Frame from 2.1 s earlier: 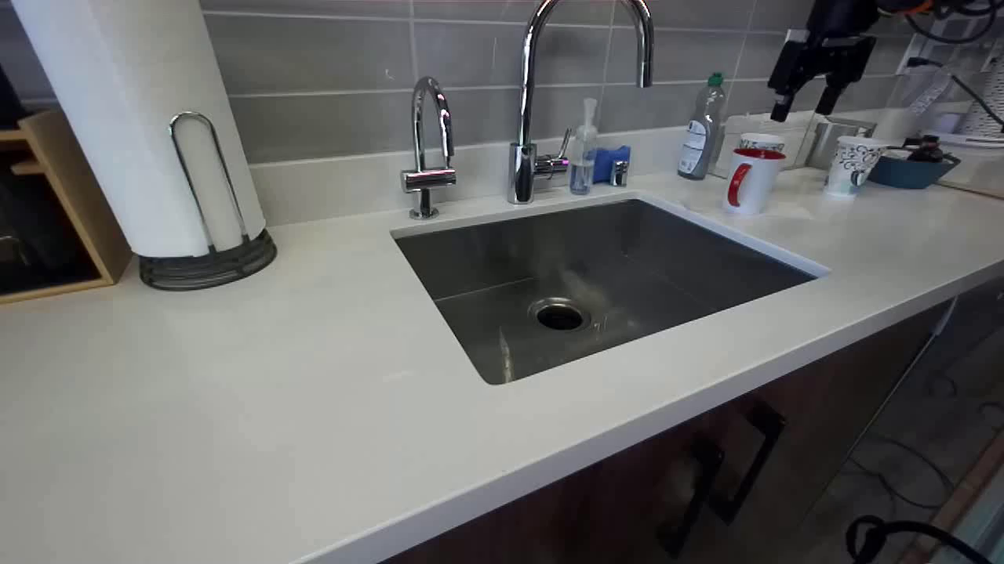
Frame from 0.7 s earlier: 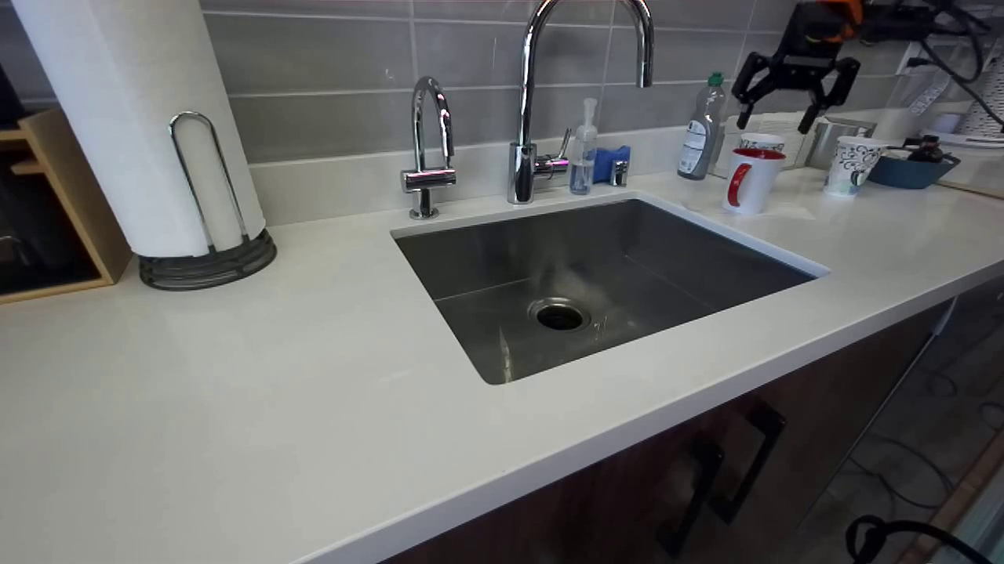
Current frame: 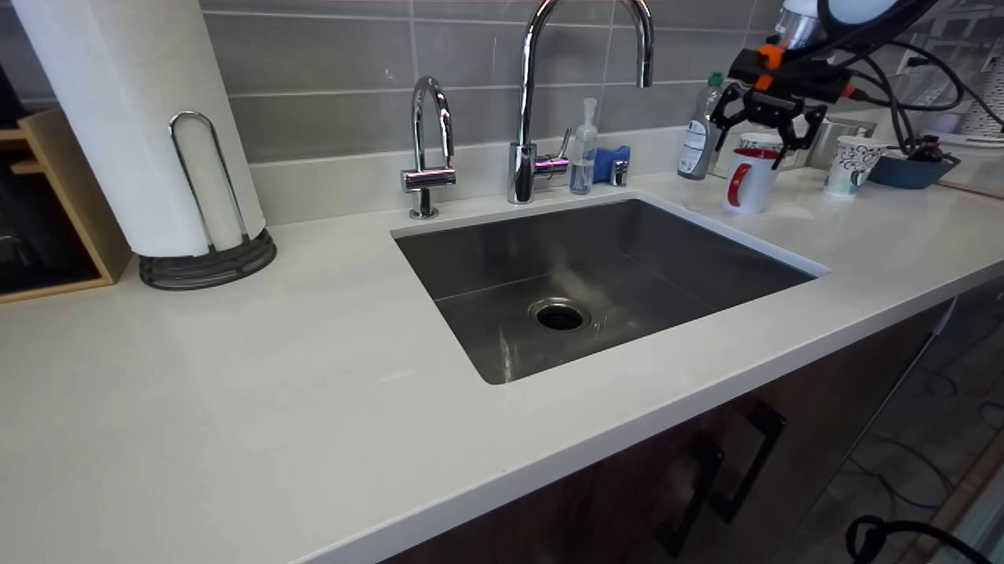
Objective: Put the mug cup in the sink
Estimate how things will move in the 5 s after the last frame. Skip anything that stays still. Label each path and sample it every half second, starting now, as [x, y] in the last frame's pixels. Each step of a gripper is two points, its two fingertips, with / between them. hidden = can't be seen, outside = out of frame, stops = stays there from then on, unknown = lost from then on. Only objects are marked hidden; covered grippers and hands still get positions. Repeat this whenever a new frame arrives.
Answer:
gripper: [773, 167]/[721, 151] [777, 167]/[728, 149] [783, 174]/[732, 158] [774, 184]/[724, 169] [763, 195]/[718, 181] [747, 204]/[724, 198] [744, 206]/[726, 201] [738, 204]/[728, 201] [739, 200]/[730, 197] [738, 180]/[728, 178] [740, 181]/[730, 178]

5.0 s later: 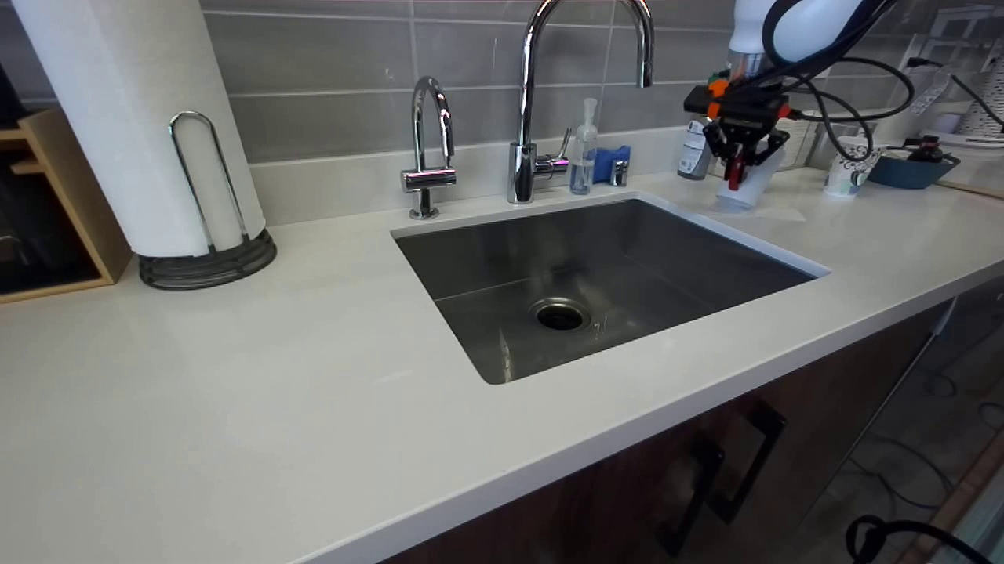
gripper: [740, 181]/[730, 178] [745, 197]/[735, 195] [744, 202]/[734, 200] [761, 209]/[728, 203] [767, 211]/[718, 202] [760, 202]/[713, 192] [751, 202]/[722, 196] [740, 201]/[730, 199] [741, 199]/[731, 197] [740, 175]/[730, 172] [753, 183]/[741, 181]

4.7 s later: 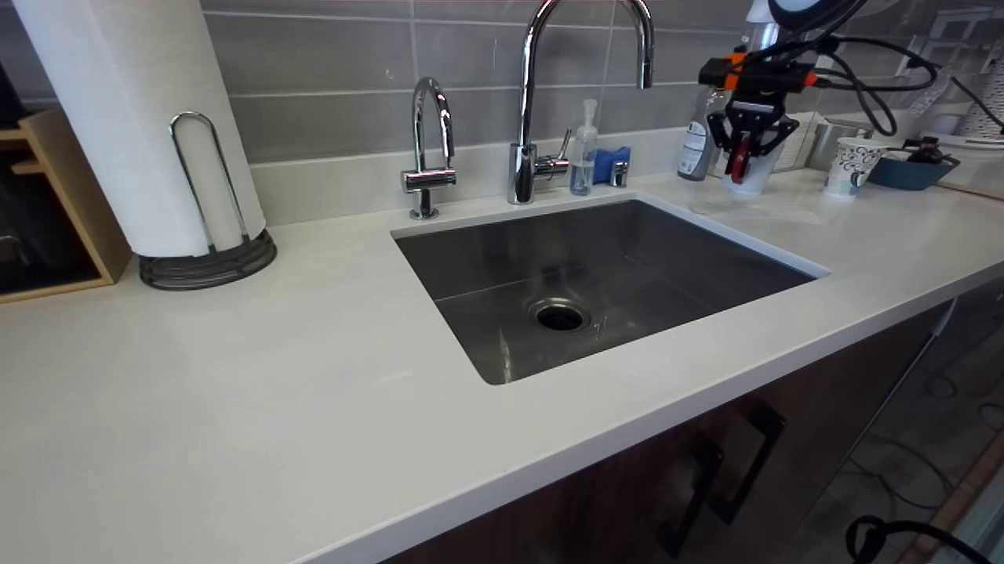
white and red mug: [751, 160] [757, 168] [762, 172] [745, 184] [654, 227] [588, 229] [564, 251] [547, 266] [547, 266] [546, 267] [522, 273]
gripper: [742, 175]/[731, 172] [774, 187]/[760, 186] [788, 191]/[774, 191] [776, 201]/[762, 202] [692, 254]/[680, 257] [630, 247]/[623, 251] [590, 275]/[587, 279] [591, 279]/[588, 283] [591, 279]/[588, 283] [591, 279]/[588, 283] [576, 283]/[573, 288]

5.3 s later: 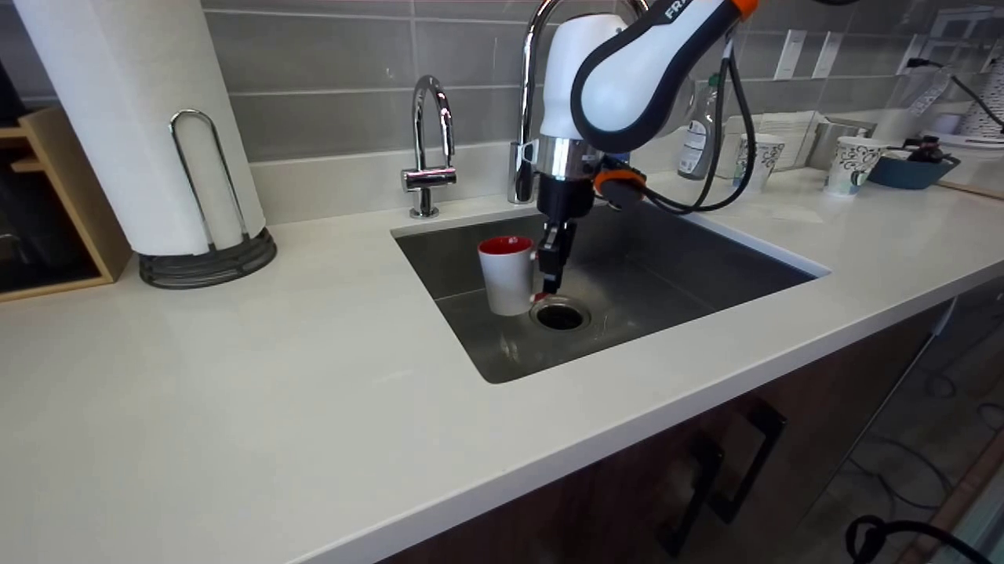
white and red mug: [510, 276] [486, 286] [460, 290] [449, 292] [450, 294] stops
gripper: [554, 288]/[551, 293] [525, 300]/[523, 305] [489, 301]/[486, 306] [483, 314]/[481, 320] [487, 312]/[485, 317] [489, 309]/[487, 315] [490, 309]/[488, 314] [490, 309]/[489, 314] [492, 307]/[489, 315] [497, 298]/[492, 320] [510, 276]/[505, 301]

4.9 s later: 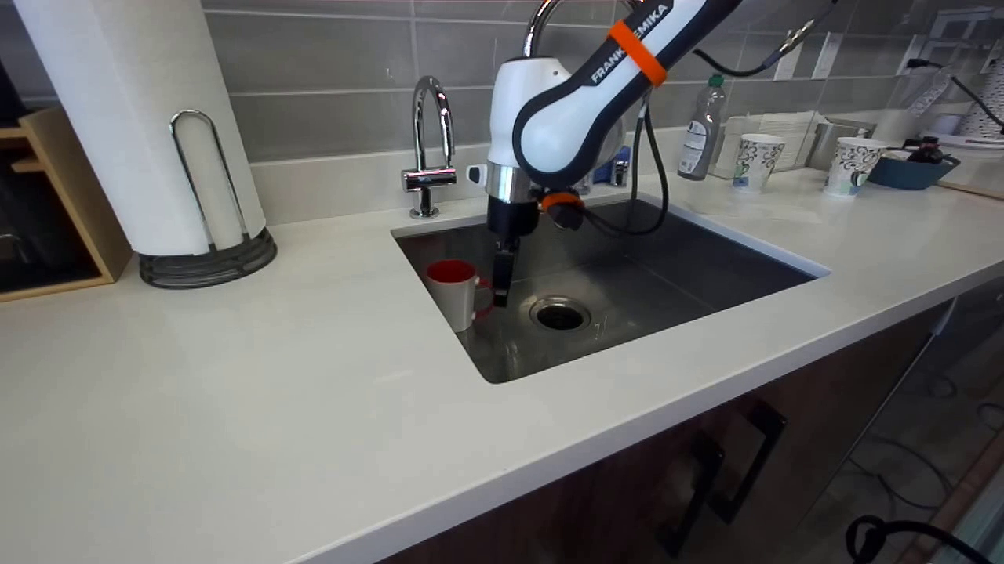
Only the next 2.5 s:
gripper: [507, 281]/[501, 306] [543, 228]/[529, 246] [556, 146]/[523, 147] [555, 124]/[517, 121] [555, 125]/[517, 123] [542, 100]/[494, 91]

